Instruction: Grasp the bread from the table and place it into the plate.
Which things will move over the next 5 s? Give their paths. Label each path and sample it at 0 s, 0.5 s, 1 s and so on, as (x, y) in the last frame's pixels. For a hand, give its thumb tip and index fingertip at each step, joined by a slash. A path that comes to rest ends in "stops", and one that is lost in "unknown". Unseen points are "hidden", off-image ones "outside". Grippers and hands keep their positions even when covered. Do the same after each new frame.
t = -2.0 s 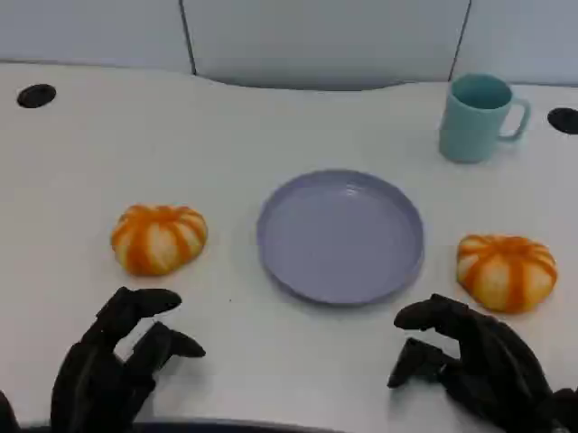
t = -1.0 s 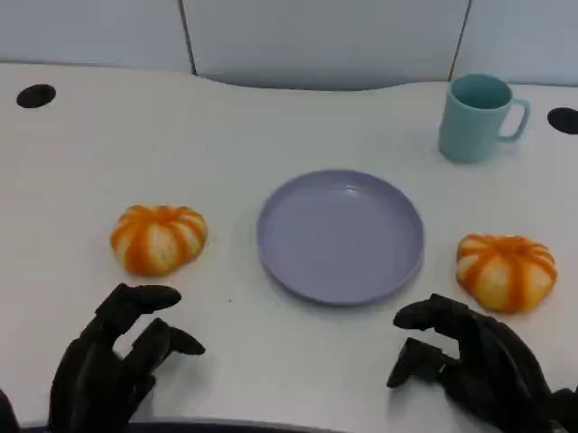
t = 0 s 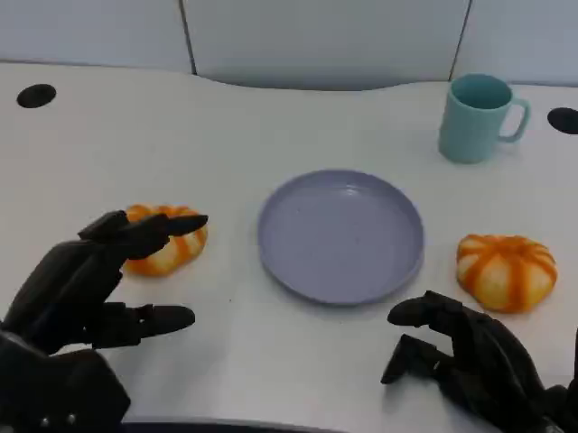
orange striped ring bread: (159, 239) (159, 239) (159, 239) (159, 239) (159, 239) (160, 241) (162, 247) (161, 239) (160, 219) (184, 173) (257, 162)
left robot hand: (193, 317)/(206, 219) (173, 292)/(197, 186) (168, 273)/(179, 170) (165, 267)/(176, 179) (164, 268)/(172, 191) (165, 270)/(171, 205) (166, 272)/(173, 221) (168, 266)/(166, 221) (171, 247)/(165, 205) (193, 205)/(189, 159) (259, 196)/(262, 150)
right robot hand: (383, 382)/(389, 318) (384, 383)/(388, 319) (386, 387)/(388, 323) (386, 390)/(391, 326) (388, 396)/(393, 332) (389, 403)/(395, 337) (392, 410)/(397, 342) (393, 411)/(397, 343) (394, 408)/(397, 341) (392, 405)/(396, 338) (387, 401)/(391, 334)

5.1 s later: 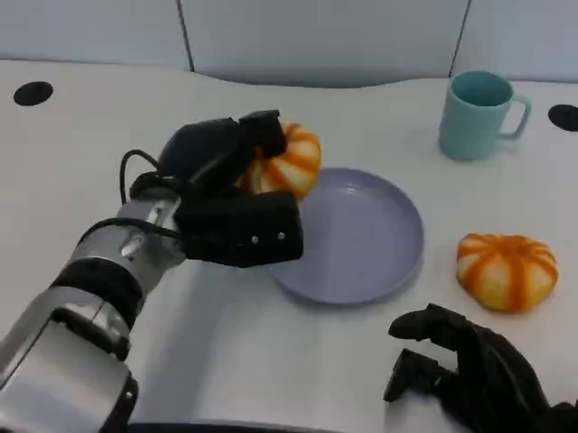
orange striped ring bread: (274, 162) (339, 191) (345, 209) (356, 200) (377, 189) (377, 196) stops
left robot hand: (274, 196)/(279, 151) (335, 223)/(344, 178) (344, 242)/(353, 196) (345, 241)/(353, 191) (346, 237)/(357, 181) (340, 229)/(351, 178) (322, 215)/(332, 166) (300, 207)/(299, 155) (243, 210)/(249, 161) (223, 251)/(212, 206) (202, 291)/(175, 251)
right robot hand: (387, 400)/(390, 333) (378, 393)/(384, 328) (372, 389)/(382, 327) (369, 388)/(381, 327) (368, 388)/(381, 327) (368, 388)/(381, 327) (370, 388)/(381, 327) (373, 384)/(383, 324) (376, 385)/(385, 324) stops

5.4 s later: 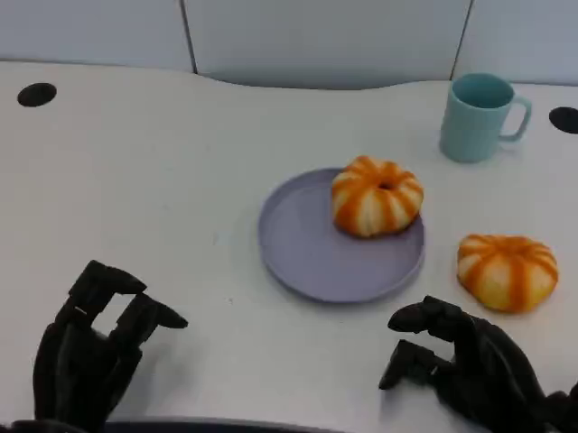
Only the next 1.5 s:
left robot hand: (186, 324)/(145, 288) (183, 339)/(149, 301) (182, 340)/(148, 302) (182, 334)/(146, 297)
right robot hand: (381, 388)/(389, 326) (387, 384)/(392, 319) (387, 382)/(393, 317) (392, 379)/(397, 314)

